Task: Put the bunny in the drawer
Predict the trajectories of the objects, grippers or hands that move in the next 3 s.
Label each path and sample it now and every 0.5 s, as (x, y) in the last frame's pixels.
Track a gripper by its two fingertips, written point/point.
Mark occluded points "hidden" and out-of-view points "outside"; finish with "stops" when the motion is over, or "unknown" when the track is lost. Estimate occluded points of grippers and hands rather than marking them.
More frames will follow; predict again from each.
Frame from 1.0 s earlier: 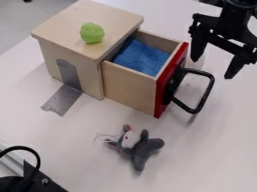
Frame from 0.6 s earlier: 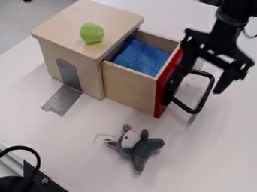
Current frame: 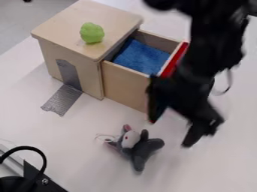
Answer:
gray plush bunny: (137, 147) (117, 140) (111, 137) (115, 126) (124, 108) (133, 90) (143, 57)
black robot gripper: (153, 121)/(186, 146) (118, 139)/(146, 159) (112, 137)/(136, 156) (118, 128)/(136, 142) (127, 108)/(141, 119) (136, 88)/(147, 95) (148, 54)/(157, 59)

